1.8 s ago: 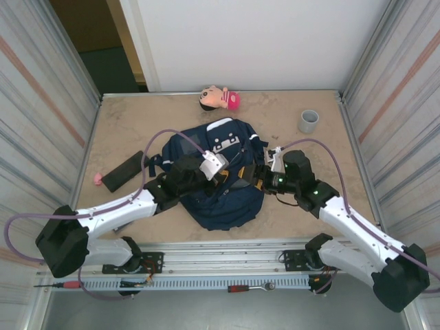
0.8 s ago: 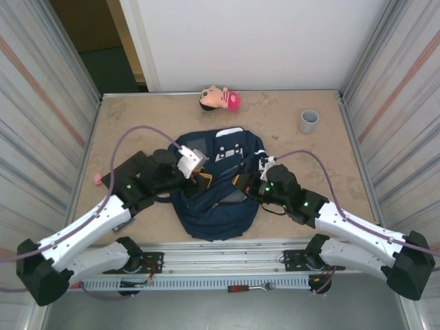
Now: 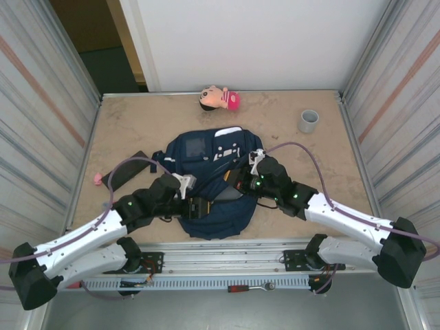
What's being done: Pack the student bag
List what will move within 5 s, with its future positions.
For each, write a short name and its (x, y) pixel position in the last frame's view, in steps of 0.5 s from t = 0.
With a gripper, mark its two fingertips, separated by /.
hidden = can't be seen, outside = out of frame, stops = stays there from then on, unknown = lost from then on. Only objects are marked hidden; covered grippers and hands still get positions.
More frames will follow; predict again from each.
navy blue backpack: (214, 181) (214, 181) (214, 181) (221, 180) (227, 177) (230, 177) (233, 177) (233, 177) (232, 177) stops
robot's left gripper: (198, 207)/(208, 208) (206, 207)/(212, 208) (207, 210)/(208, 210) (200, 207)/(201, 207) (206, 202)/(207, 202) (202, 194)/(203, 194) (208, 195)/(208, 195) (194, 179)/(194, 179) (180, 168)/(188, 167) (166, 177)/(179, 170) (175, 190)/(184, 180)
robot's right gripper: (225, 177)/(226, 177) (224, 177)/(225, 177) (225, 177)/(226, 177) (241, 169)/(246, 174) (225, 183)/(230, 189) (251, 175)/(253, 177) (233, 183)/(239, 188) (244, 168)/(244, 169) (241, 160)/(242, 160) (235, 168)/(236, 169) (230, 173)/(239, 180)

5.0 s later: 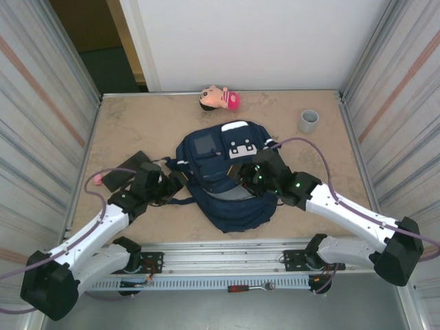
navy blue backpack: (230, 175) (230, 175) (230, 175) (245, 171) stops
small clear box with red label: hidden hidden hidden (118, 204) (118, 204) (118, 204) (118, 204) (118, 204) (122, 202) (140, 191) (159, 181)
robot's left gripper: (175, 190)/(185, 180) (178, 185)/(189, 175) (188, 183)/(197, 175) (209, 178)/(219, 171) (167, 187)/(176, 171) (112, 218)/(117, 200) (112, 215)/(116, 198) (115, 213)/(119, 197) (119, 211)/(122, 200) (121, 201)/(123, 192) (160, 186)/(162, 177)
robot's right gripper: (230, 173)/(239, 180) (250, 167)/(264, 172) (254, 182)/(268, 186) (266, 181)/(280, 187) (248, 166)/(262, 169) (237, 168)/(251, 170) (236, 168)/(251, 170) (238, 167)/(252, 170) (239, 169)/(254, 172) (237, 170)/(251, 173) (192, 180)/(204, 180)

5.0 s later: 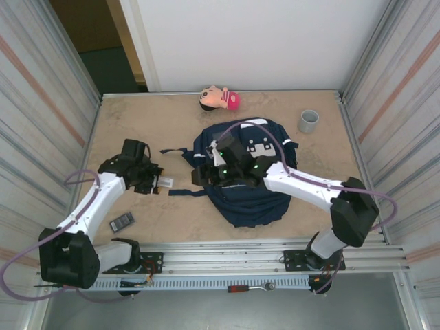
navy blue backpack: (245, 171) (245, 171) (245, 171) (245, 171) (245, 171) (245, 171) (245, 169) (245, 167) (248, 164) stops
small clear box with red label: (159, 181) (175, 173) (186, 169) (228, 159) (270, 148) (297, 142) (299, 144) (302, 146) (304, 162) (267, 167) hidden
robot's left gripper: (159, 187)/(161, 177) (179, 179)/(181, 169) (190, 174)/(191, 164) (196, 179)/(203, 161) (209, 156)/(228, 159) (243, 173)/(248, 194) (253, 181)/(254, 203) (250, 187)/(251, 188) (250, 147)/(251, 147) (248, 138)/(248, 138) (245, 132)/(246, 132)
robot's right gripper: (192, 179)/(205, 180) (185, 179)/(197, 182) (193, 173)/(197, 175) (222, 160)/(225, 161) (281, 146)/(283, 148) (297, 153)/(299, 156) (300, 157)/(302, 160) (304, 156)/(306, 159) (310, 171)/(312, 174) (267, 178)/(269, 181) (238, 167)/(240, 169)

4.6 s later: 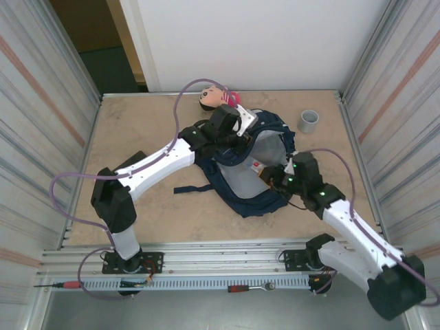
flat black pencil case: (126, 171) (126, 171) (126, 171) (126, 171) (126, 171) (126, 171) (126, 171) (126, 171) (126, 171) (139, 165) (164, 159)
robot's left gripper: (247, 136)/(247, 136) (245, 131)/(246, 131) (242, 128)/(243, 129) (239, 132)/(239, 132) (244, 160)/(245, 161) (204, 159)/(215, 175) (126, 161)/(145, 170) (118, 166)/(137, 174) (120, 166)/(136, 176) (127, 168)/(139, 175) (160, 152)/(170, 167)
robot's right gripper: (259, 174)/(261, 177) (234, 165)/(236, 168) (220, 157)/(223, 163) (236, 169)/(244, 181) (278, 168)/(289, 178) (269, 170)/(282, 177) (256, 159)/(269, 164) (225, 167)/(240, 168) (218, 166)/(234, 166) (218, 165)/(234, 166) (214, 158)/(227, 161)

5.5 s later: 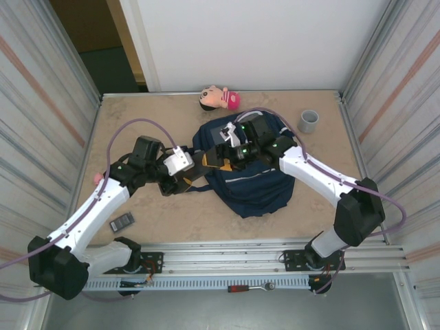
flat black pencil case: (190, 171) (192, 170) (245, 151) (309, 147) (307, 156) (301, 160) (295, 164) (272, 164) (262, 151) hidden hidden
robot's left gripper: (181, 166)/(189, 182) (184, 165)/(191, 181) (193, 159)/(201, 179) (243, 165)/(246, 185) (253, 178)/(254, 184) (251, 164)/(251, 164) (247, 148)/(247, 149) (246, 138)/(246, 138) (246, 134)/(246, 135) (247, 130)/(248, 130) (246, 129)/(246, 129)
robot's right gripper: (203, 163)/(215, 166) (200, 165)/(206, 167) (228, 157)/(232, 159) (320, 151)/(322, 156) (318, 159)/(320, 164) (334, 160)/(337, 165) (314, 166)/(317, 171) (283, 168)/(285, 173) (271, 158)/(273, 162) (251, 142)/(253, 147) (246, 154)/(252, 167)

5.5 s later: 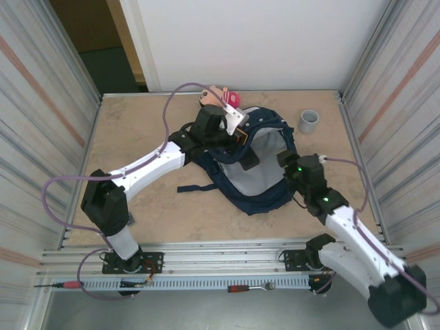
robot's left gripper: (244, 134)/(245, 135) (257, 178)/(257, 178) (241, 160)/(251, 174) (187, 158)/(203, 161) (183, 156)/(196, 162) (200, 155)/(208, 161) (209, 158)/(215, 165) (209, 167)/(211, 169) (210, 173)/(210, 173) (210, 183)/(210, 183) (212, 180)/(212, 180)
robot's right gripper: (280, 155)/(285, 170) (300, 165)/(308, 179) (274, 166)/(289, 167) (247, 214)/(253, 198) (248, 204)/(248, 204) (245, 206)/(245, 206) (245, 206)/(245, 206) (245, 206)/(245, 206) (244, 204)/(244, 204) (238, 197)/(247, 187) (247, 180)/(258, 190)

